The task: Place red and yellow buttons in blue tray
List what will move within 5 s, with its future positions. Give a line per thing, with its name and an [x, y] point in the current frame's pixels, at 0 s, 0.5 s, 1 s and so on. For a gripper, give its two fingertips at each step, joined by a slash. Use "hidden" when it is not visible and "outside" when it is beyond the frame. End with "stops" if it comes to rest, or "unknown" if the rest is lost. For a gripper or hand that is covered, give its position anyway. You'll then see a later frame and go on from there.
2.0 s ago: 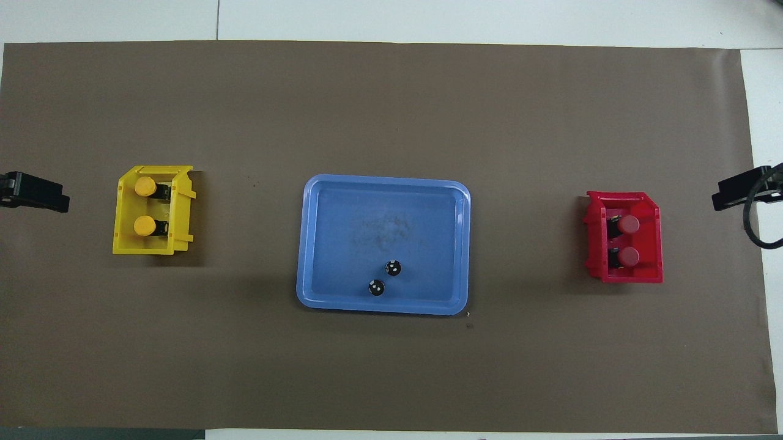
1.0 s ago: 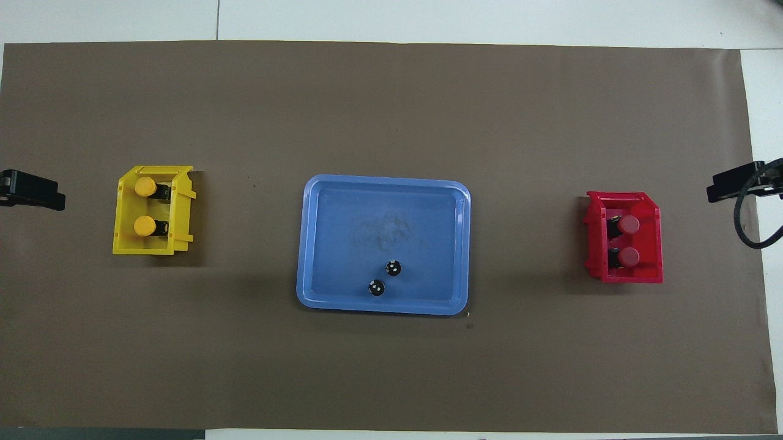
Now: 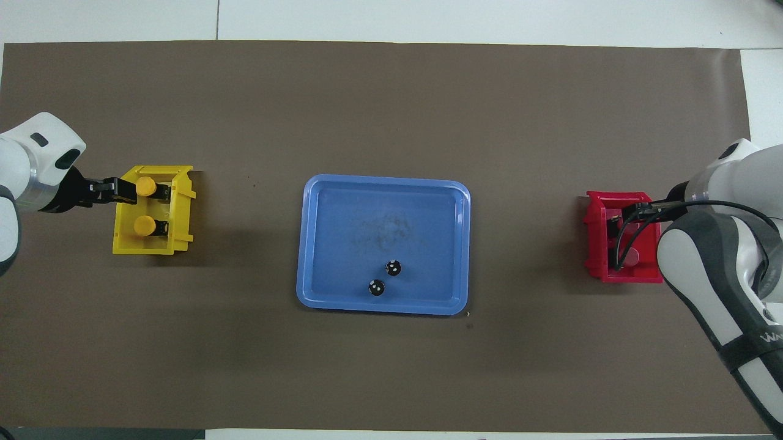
red push button: [625, 225] [625, 225] [625, 225] [625, 225] [625, 225] [611, 202] [514, 187] hidden hidden [417, 205] [417, 205]
robot's left gripper: [132, 196]/[90, 199] [151, 209]/[113, 212] [156, 217]/[122, 220] [158, 212]/[111, 216] [110, 203]/[51, 208] [99, 206]/[37, 211] [87, 205]/[25, 211] [117, 212]/[70, 218] [141, 216]/[103, 220] [155, 218]/[119, 221] [154, 218]/[127, 221]
robot's right gripper: [661, 216]/[625, 218] [651, 215]/[619, 217] [646, 216]/[614, 217] [640, 219]/[612, 220] [633, 224]/[612, 225] [643, 200]/[622, 202] [502, 178]/[479, 176] [423, 201]/[403, 200] [427, 206]/[404, 203] [493, 172]/[453, 168] [656, 199]/[618, 201]

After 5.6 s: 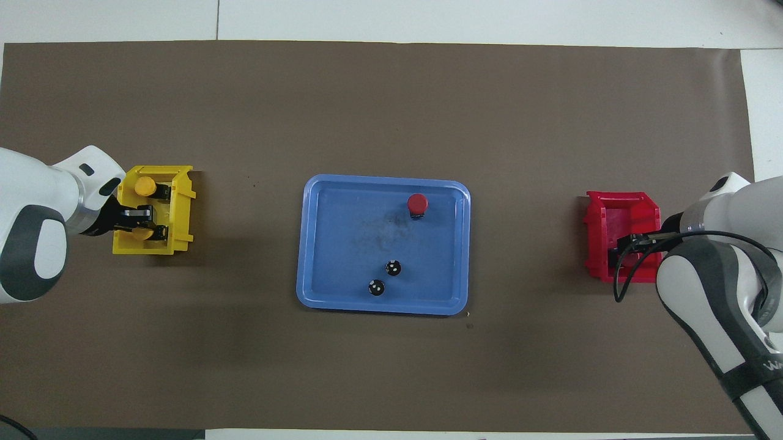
red push button: [625, 257] [625, 257] [627, 253] [613, 231] [572, 190] [548, 180] [473, 188] [447, 207] stops
yellow push button: [148, 230] [207, 222] [329, 233] [358, 235] [365, 224] stops
robot's left gripper: [146, 223]/[125, 224] [217, 204]/[193, 208] [348, 224]/[327, 228] [361, 228]/[341, 230] [369, 212]/[349, 215] [369, 213]/[323, 220] [218, 181]/[166, 188] [159, 179]/[115, 185] [154, 182]/[119, 188] [160, 183]/[127, 188] [156, 180]/[134, 184]
robot's right gripper: [651, 247]/[619, 249] [639, 254]/[610, 256] [635, 250]/[615, 252] [638, 220]/[616, 222] [575, 181]/[552, 179] [559, 175]/[536, 172] [480, 186]/[459, 182] [454, 204]/[434, 201] [458, 210]/[438, 208] [460, 211]/[437, 208] [464, 205]/[437, 201]

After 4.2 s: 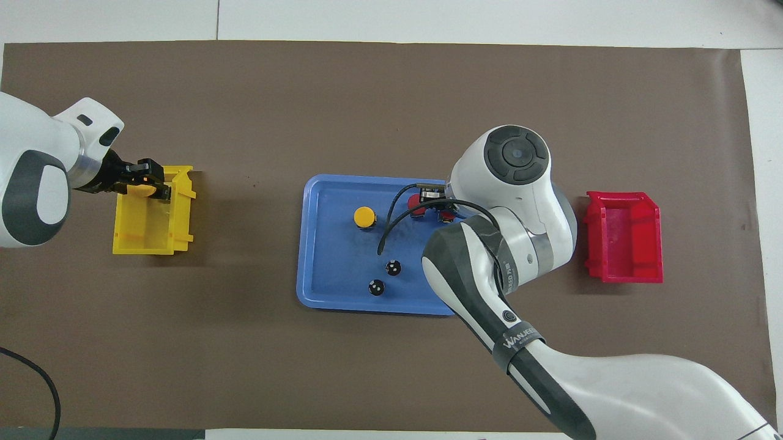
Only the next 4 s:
yellow push button: [150, 188] [150, 188] [150, 191] [179, 191] [236, 199] [294, 215] [330, 223] stops
robot's left gripper: [157, 181]/[122, 187] [160, 182]/[128, 187] [155, 180]/[135, 183] [143, 178]/[119, 181] [279, 189]/[257, 194] [335, 217]/[315, 222] [335, 212]/[316, 217] [342, 210]/[302, 222] [297, 209]/[246, 219]
robot's right gripper: [459, 211]/[438, 208] [461, 210]/[435, 207] [479, 195]/[449, 191] [621, 165]/[561, 157] outside/[725, 180] outside/[744, 189] stops

